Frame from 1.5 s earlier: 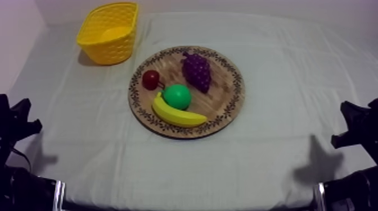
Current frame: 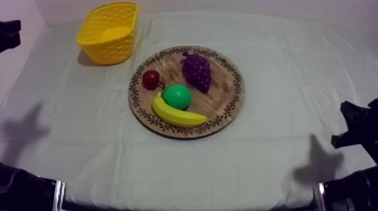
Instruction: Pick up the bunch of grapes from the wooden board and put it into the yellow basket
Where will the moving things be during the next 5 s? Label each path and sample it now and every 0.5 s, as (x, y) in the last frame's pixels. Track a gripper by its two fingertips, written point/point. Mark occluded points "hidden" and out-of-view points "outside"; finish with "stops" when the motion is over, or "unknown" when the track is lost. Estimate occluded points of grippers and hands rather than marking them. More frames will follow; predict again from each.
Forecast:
robot's left gripper: (18, 28)/(18, 28) (30, 10)/(30, 10) outside outside outside outside (194, 8)/(194, 8) (194, 19)/(194, 19) (187, 32)/(187, 32) (181, 35)/(198, 35) (171, 36)/(209, 35)

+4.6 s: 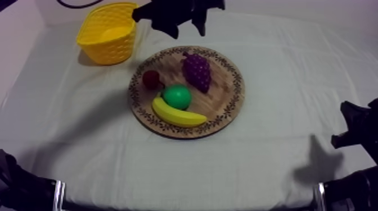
purple bunch of grapes: (197, 72) (197, 72) (197, 72) (197, 72) (197, 72) (197, 72) (196, 71) (195, 67) (188, 55) (166, 40) (128, 34)
robot's left gripper: (176, 36)/(202, 36) (170, 38)/(208, 37) (173, 54)/(207, 53) (178, 66)/(209, 66) (181, 70)/(211, 70) (180, 73)/(209, 73) (180, 73)/(207, 73) (182, 68)/(207, 69) (179, 54)/(205, 56) (159, 33)/(187, 39) (125, 28)/(152, 37)

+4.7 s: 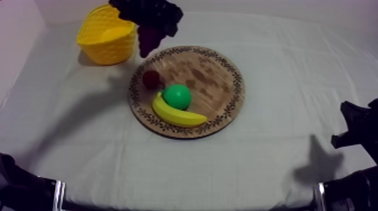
purple bunch of grapes: (151, 35) (113, 34) (74, 25) (75, 11) (93, 3) (97, 6) (100, 10) (105, 15) (114, 27) (115, 36) (113, 38)
robot's left gripper: (147, 28)/(174, 36) (110, 26)/(137, 31) (70, 22)/(95, 20) (69, 10)/(93, 5) (87, 3)/outside (97, 7)/(118, 2) (99, 15)/(120, 10) (99, 17)/(121, 12) (99, 15)/(130, 9) (94, 15)/(125, 8) (78, 8)/(99, 2)

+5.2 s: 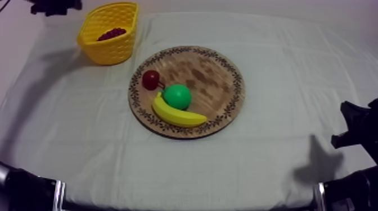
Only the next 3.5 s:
robot's left gripper: (67, 11)/(85, 6) (38, 43)/(52, 39) (24, 77)/(34, 76) (27, 98)/(27, 98) (24, 103)/(24, 103) (31, 107)/(31, 107) (32, 107)/(32, 107) (34, 107)/(34, 107)

